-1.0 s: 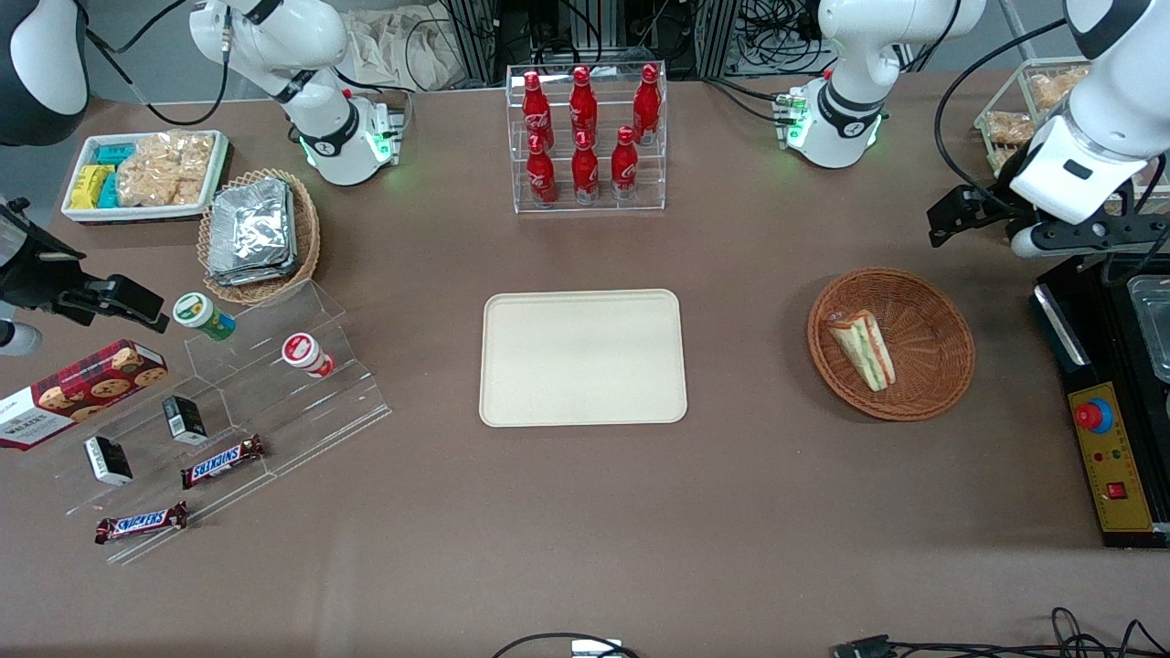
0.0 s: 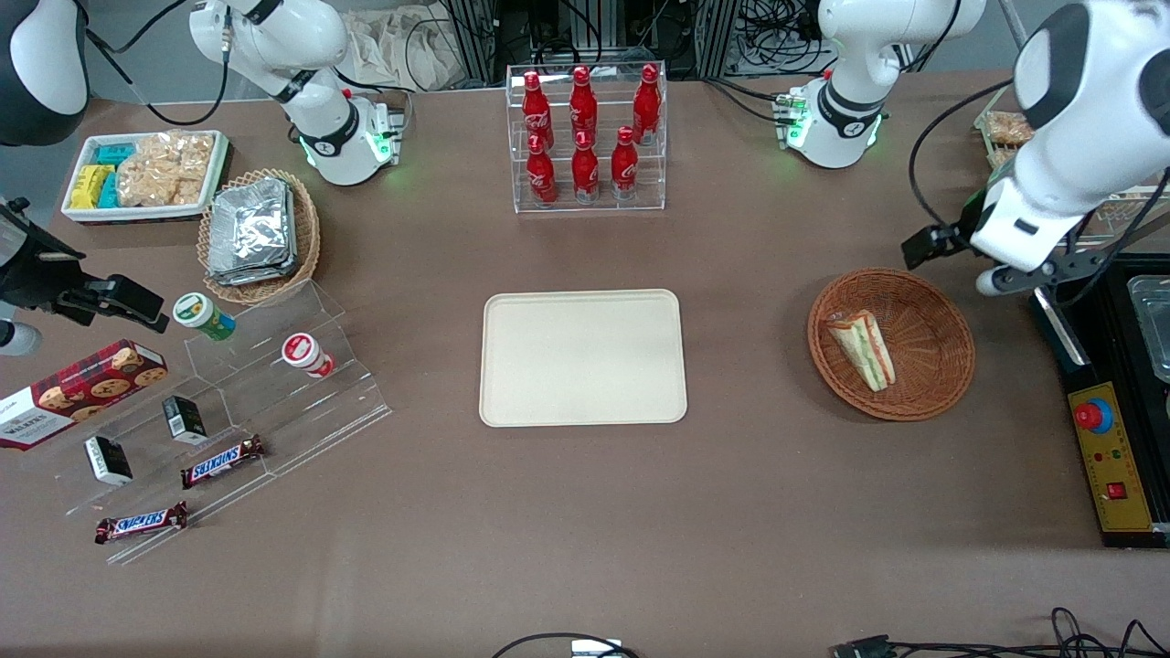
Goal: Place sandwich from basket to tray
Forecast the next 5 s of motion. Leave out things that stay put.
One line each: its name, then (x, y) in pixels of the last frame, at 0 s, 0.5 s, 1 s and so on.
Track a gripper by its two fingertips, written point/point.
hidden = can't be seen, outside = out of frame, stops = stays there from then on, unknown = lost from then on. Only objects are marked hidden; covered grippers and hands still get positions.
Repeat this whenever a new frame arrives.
wrapped triangular sandwich: (863, 349) (863, 349) (863, 349) (863, 349) (863, 349) (872, 338) (902, 289) (926, 228) (762, 226) (696, 254) (679, 298)
gripper: (911, 263)/(973, 249) (883, 322)/(933, 305) (856, 347)/(899, 328) (847, 347)/(889, 329) (855, 345)/(872, 337) (864, 338)/(876, 332) (910, 266)/(920, 262) (918, 212)/(934, 209) (714, 178)/(735, 177) (679, 235)/(699, 234) (657, 306)/(674, 307)

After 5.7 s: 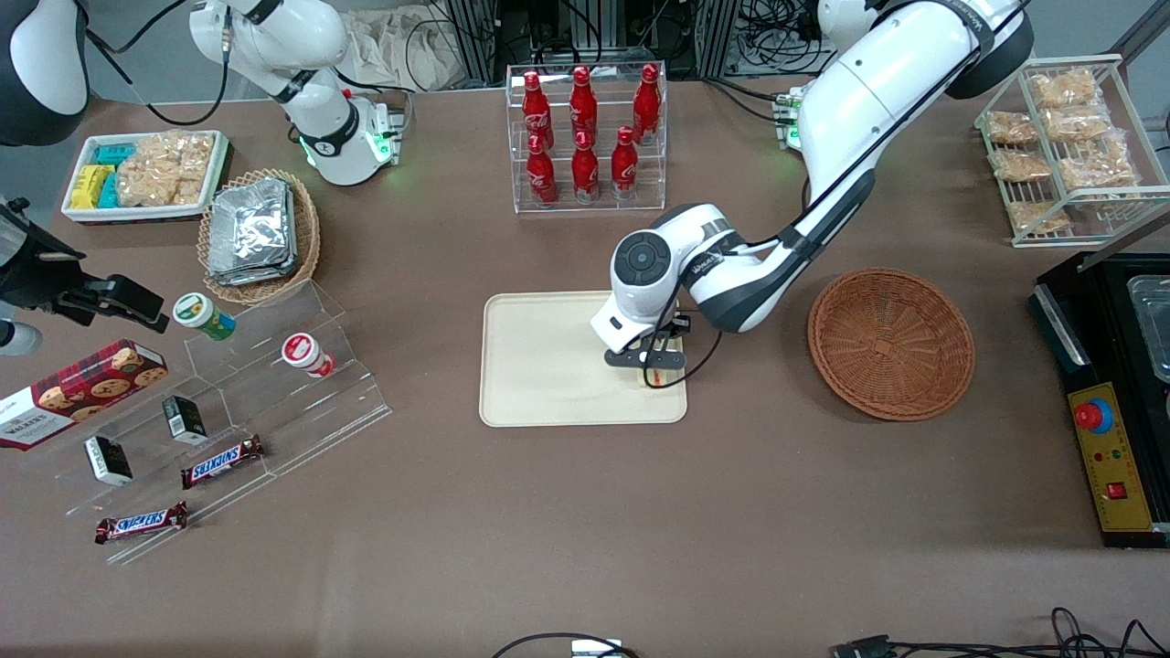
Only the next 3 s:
gripper: (643, 337)/(658, 338) (648, 343)/(665, 344) (636, 345)/(679, 345) (627, 346)/(677, 343) (679, 281)/(743, 271) (874, 238)/(948, 232) (983, 223)/(1057, 221)

